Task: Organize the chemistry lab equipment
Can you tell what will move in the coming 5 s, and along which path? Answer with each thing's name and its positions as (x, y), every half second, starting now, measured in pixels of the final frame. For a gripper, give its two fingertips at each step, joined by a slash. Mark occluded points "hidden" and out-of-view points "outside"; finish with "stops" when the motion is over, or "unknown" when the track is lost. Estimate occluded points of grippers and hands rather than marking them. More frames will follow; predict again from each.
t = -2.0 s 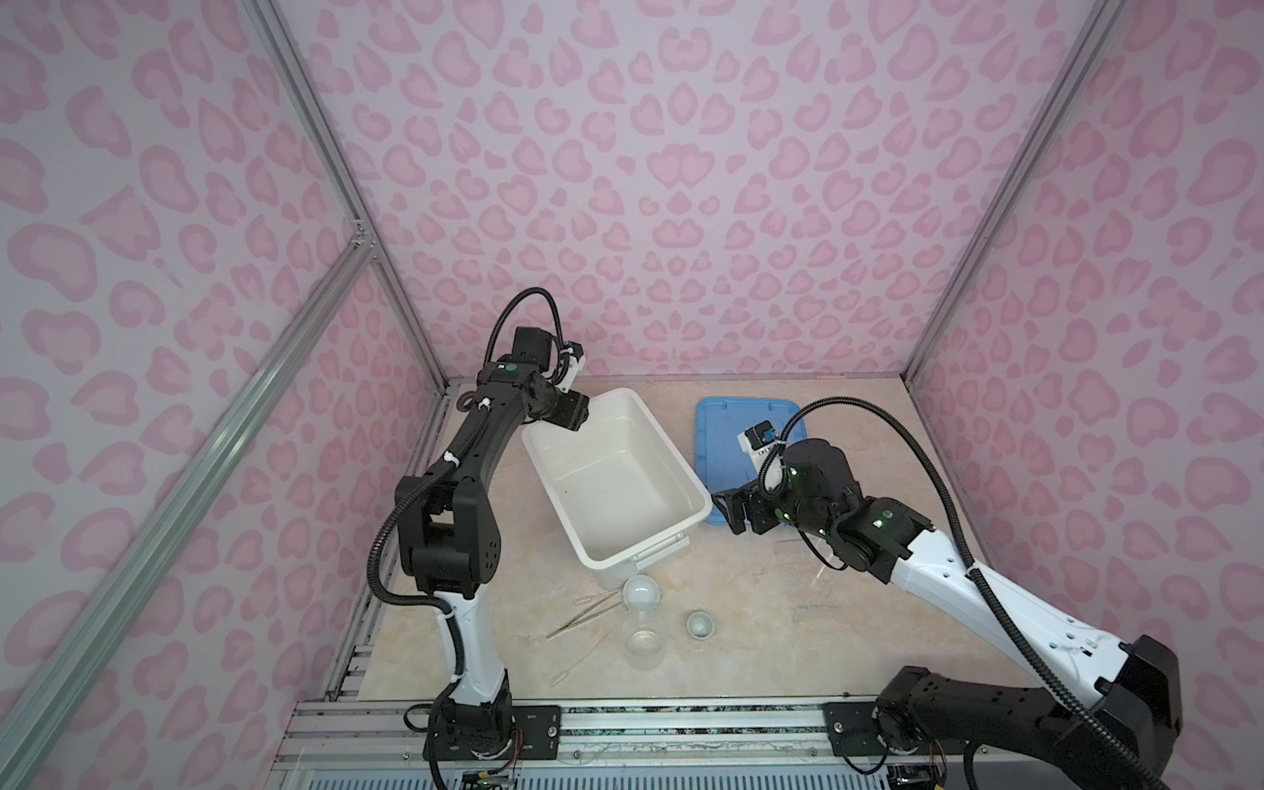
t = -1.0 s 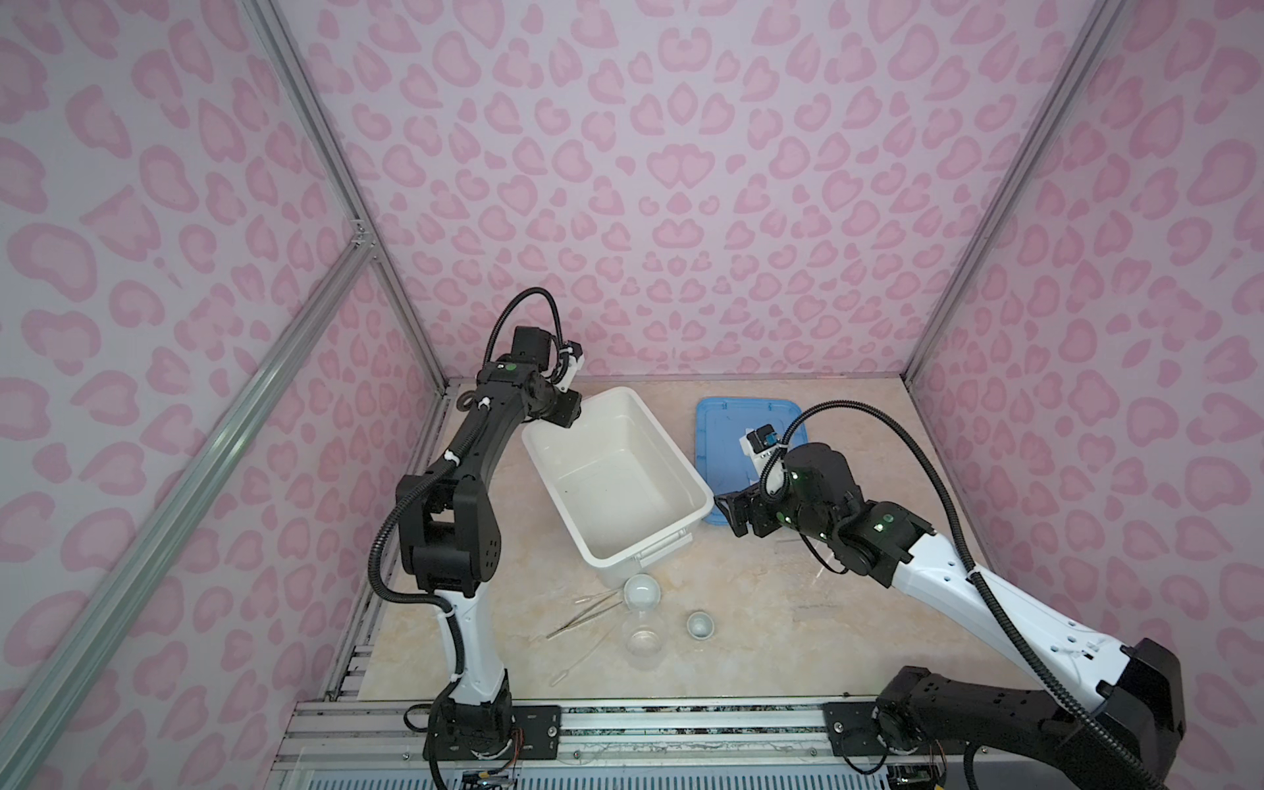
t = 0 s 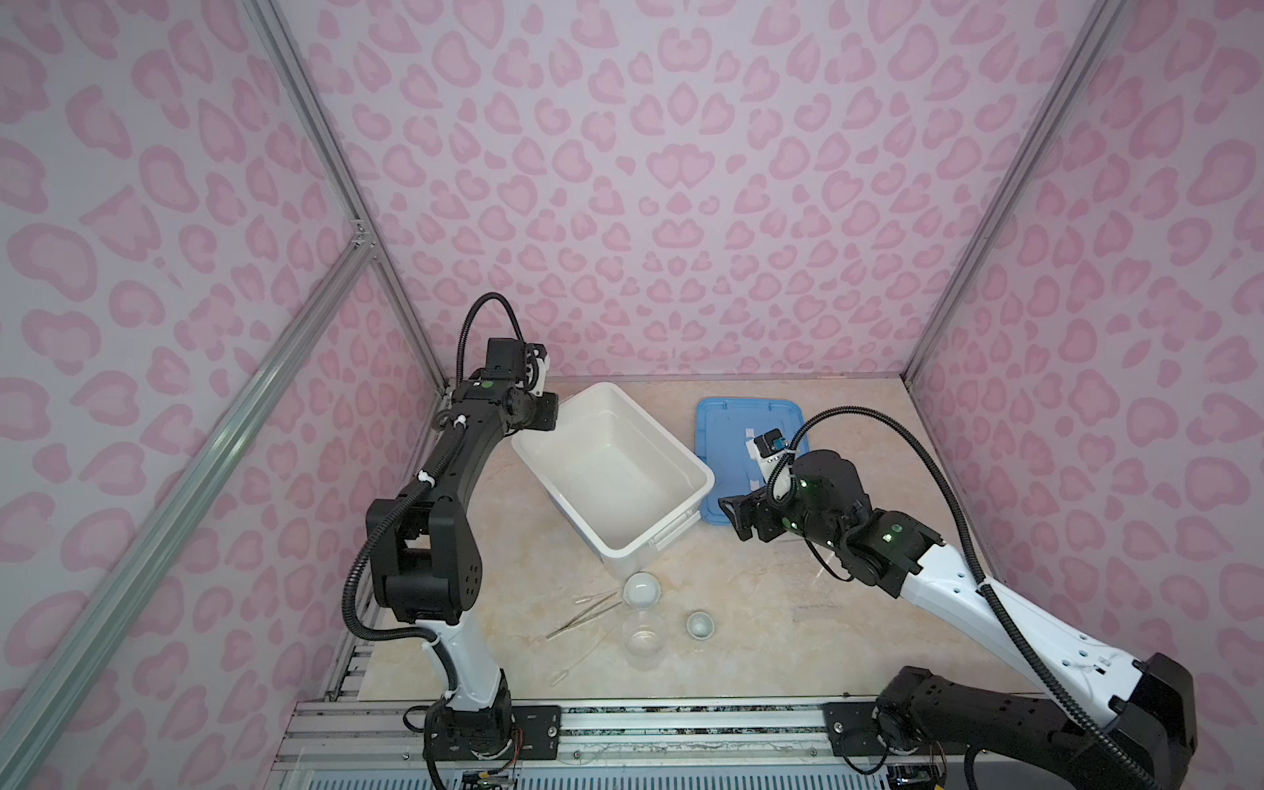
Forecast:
robot's left gripper: (540, 413)/(555, 414) (549, 411)/(566, 415) (541, 423)/(550, 425) (535, 444)/(543, 444) (531, 462)/(545, 461) (494, 437)/(547, 428) (569, 522)/(622, 534) (605, 604)/(659, 619) (619, 621)/(674, 634) stops
robot's right gripper: (720, 502)/(763, 480) (722, 500)/(766, 478) (723, 501)/(766, 480) (722, 501)/(766, 480) (721, 501)/(763, 480) (718, 499)/(763, 475) (714, 511)/(757, 482) (718, 526)/(763, 497) stops

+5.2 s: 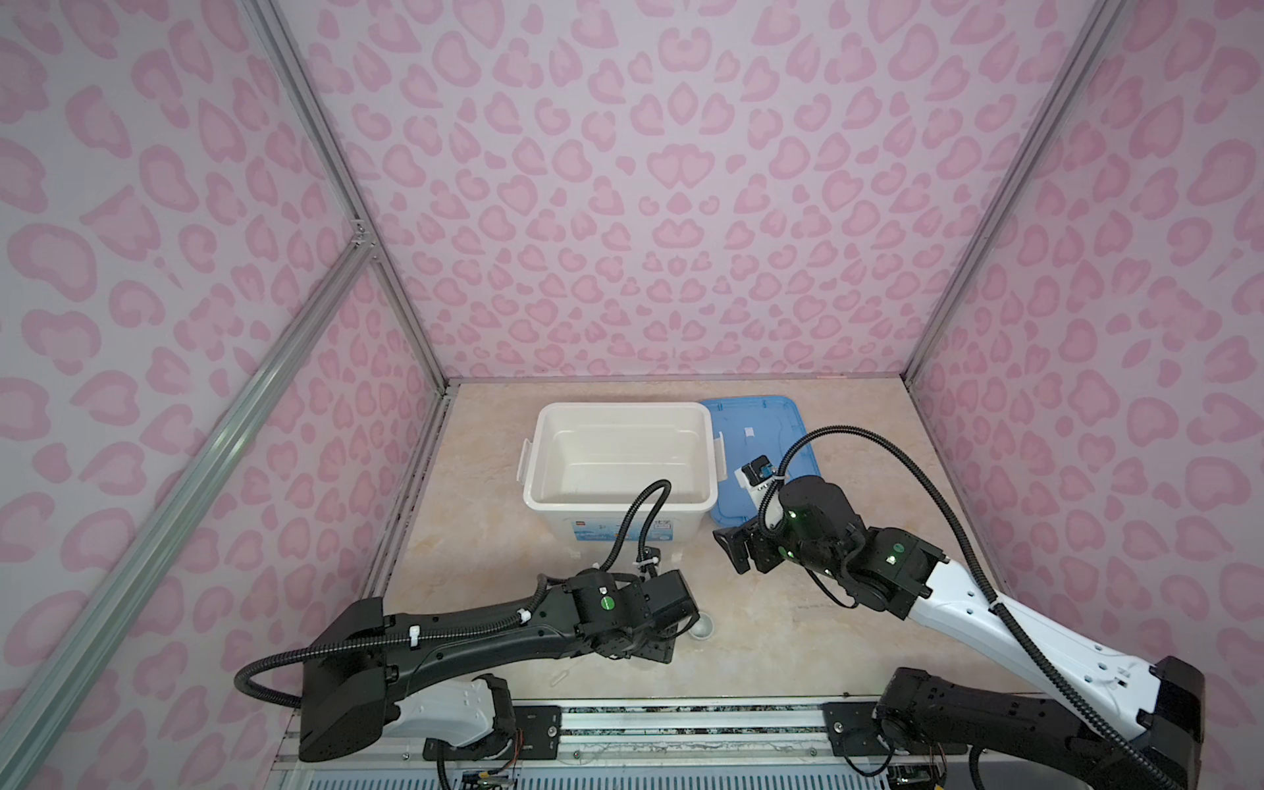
robot's left gripper: (625, 626)/(666, 635) (632, 596)/(673, 604) (600, 476)/(641, 479) (568, 441)/(603, 440) (566, 441)/(597, 438) (568, 450)/(599, 447) (568, 456)/(604, 452) (562, 446)/(608, 440) (561, 413)/(613, 407) (585, 501)/(637, 510) (600, 583)/(652, 586)
robot's right gripper: (716, 534)/(760, 506) (713, 528)/(757, 500) (694, 491)/(738, 463) (659, 457)/(706, 434) (652, 451)/(697, 431) (653, 455)/(697, 435) (655, 458)/(698, 439) (655, 454)/(698, 436) (664, 453)/(708, 427) (698, 507)/(739, 473) (708, 544)/(748, 509)

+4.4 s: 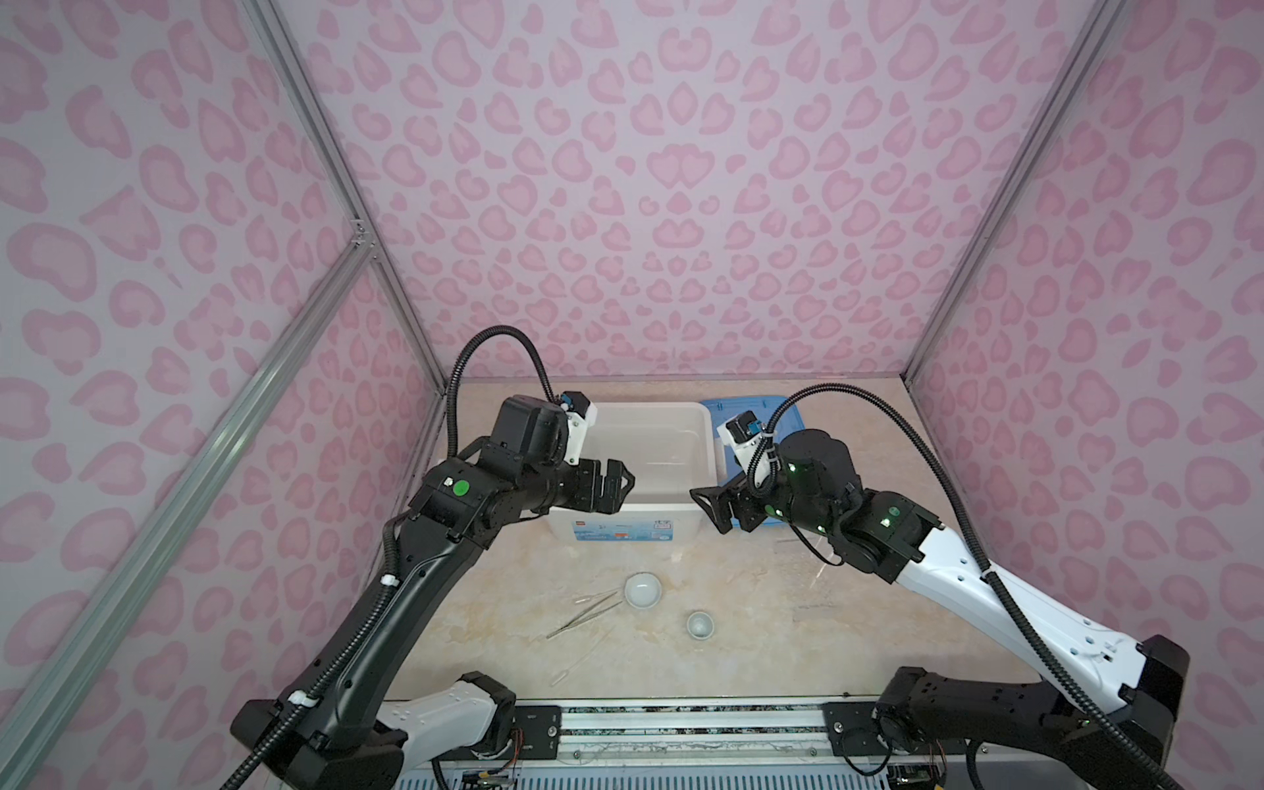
robot's left gripper: (580, 473)/(632, 481) (599, 576)/(650, 581) (604, 585)/(655, 585) (620, 586)/(669, 588) (624, 591)/(671, 595) (631, 592)/(676, 597) (632, 593)/(672, 599) (636, 589)/(671, 594) (638, 568)/(675, 572) (603, 494)/(643, 496) (570, 473)/(606, 472)
robot's right gripper: (692, 492)/(735, 460) (707, 541)/(748, 507) (711, 546)/(753, 514) (709, 549)/(750, 517) (712, 549)/(754, 518) (712, 550)/(754, 519) (711, 549)/(753, 518) (711, 549)/(753, 518) (715, 532)/(759, 502) (688, 491)/(733, 462) (652, 462)/(696, 438)

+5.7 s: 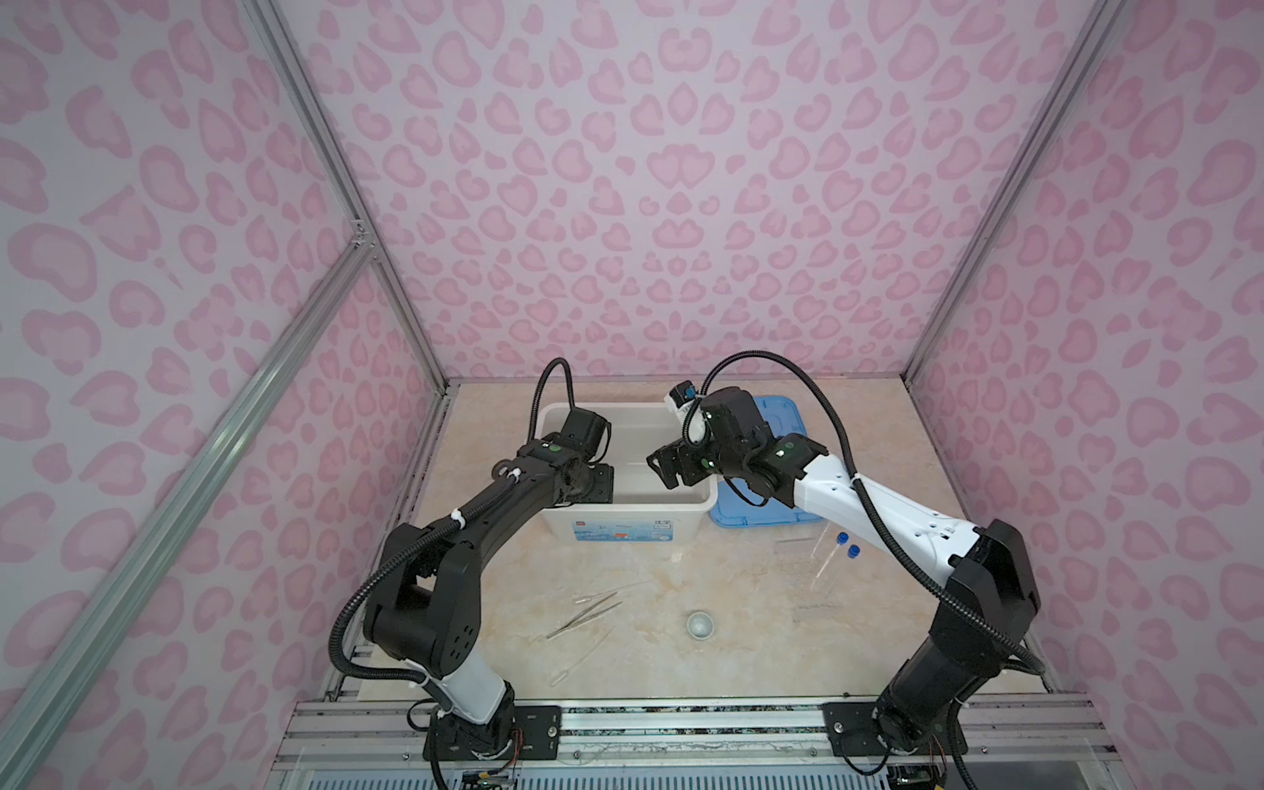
robot's left gripper: (573, 489)/(606, 490) (575, 492)/(607, 493) (576, 494)/(607, 496) (578, 502)/(608, 504) (579, 501)/(610, 502) (569, 484)/(616, 484) (568, 449)/(618, 448) (633, 504)/(680, 527) (682, 594)/(719, 626) (683, 613)/(717, 638) (690, 617)/(718, 636)
robot's right gripper: (649, 461)/(689, 439) (644, 464)/(683, 443) (639, 460)/(677, 439) (638, 461)/(675, 440) (637, 460)/(674, 439) (638, 460)/(675, 439) (649, 436)/(690, 412) (713, 485)/(756, 462) (746, 536)/(789, 519) stops

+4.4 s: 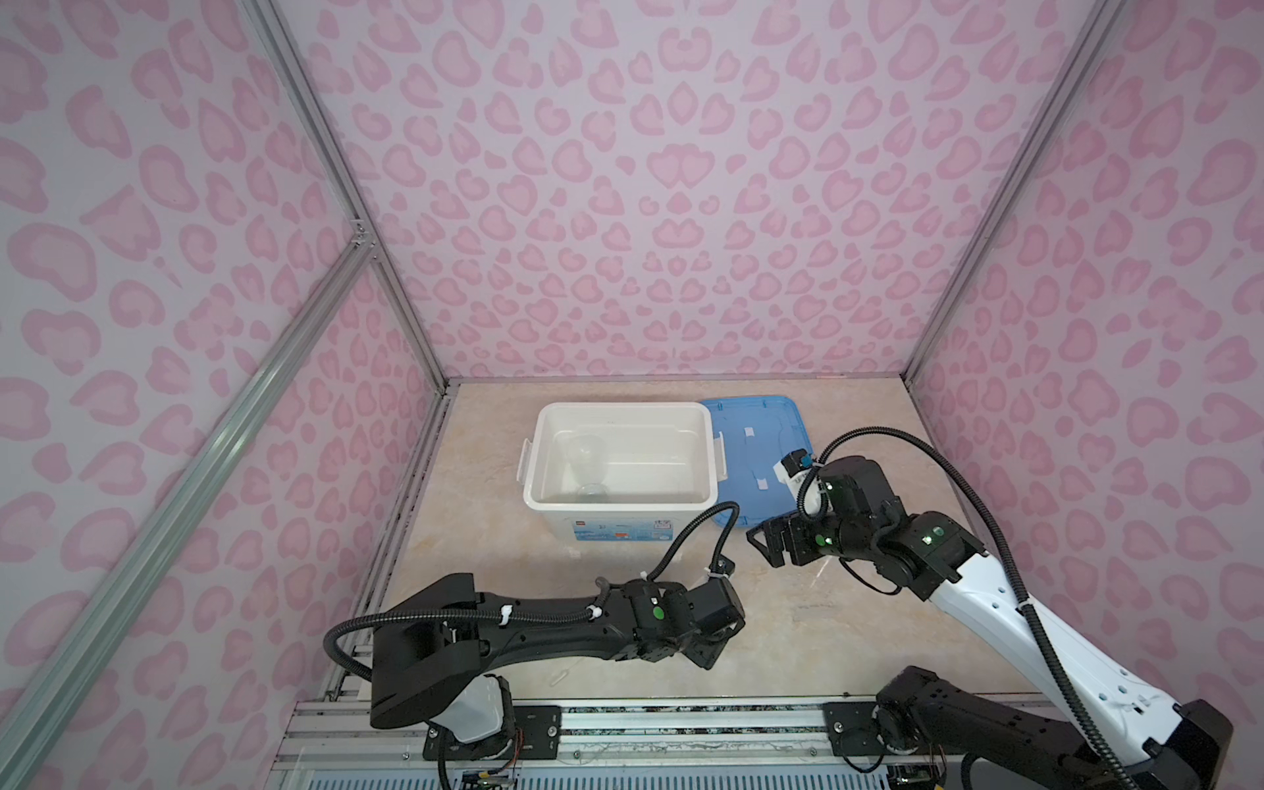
robot's left gripper: (685, 611)/(719, 637) (688, 616)/(719, 637) (692, 617)/(716, 633) (691, 618)/(713, 632) (684, 585)/(709, 597) (621, 488)/(649, 493) (599, 458)/(623, 460) (606, 474)/(629, 477) (605, 485)/(626, 487) stops
robot's right gripper: (749, 536)/(792, 520) (750, 538)/(792, 522) (751, 537)/(794, 522) (751, 537)/(794, 521) (749, 529)/(791, 512) (700, 483)/(740, 460) (655, 459)/(694, 439) stops

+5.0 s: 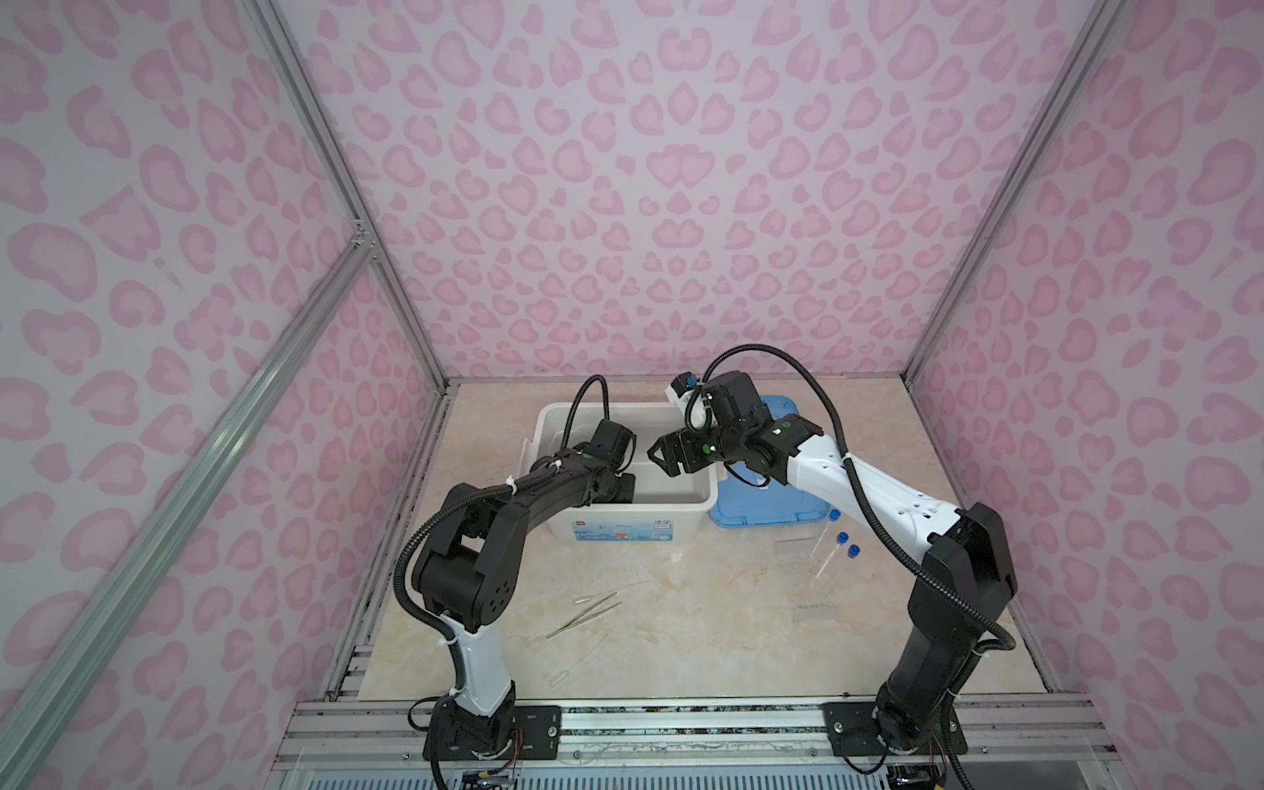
robot's left gripper: (605, 494)/(626, 497) (602, 491)/(630, 495) (598, 466)/(635, 471) (586, 448)/(626, 453) (576, 483)/(611, 505) (585, 565)/(601, 589) (590, 591)/(600, 607) (592, 604)/(601, 621) (592, 608)/(601, 625) (598, 614)/(600, 618) (604, 594)/(605, 596)
robot's right gripper: (649, 454)/(685, 438) (658, 449)/(695, 434) (666, 439)/(703, 423) (678, 434)/(717, 415) (699, 486)/(734, 456) (706, 535)/(734, 496) (698, 543)/(724, 501) (700, 538)/(728, 497) (699, 538)/(728, 498) (699, 534)/(729, 494) (699, 527)/(729, 488)

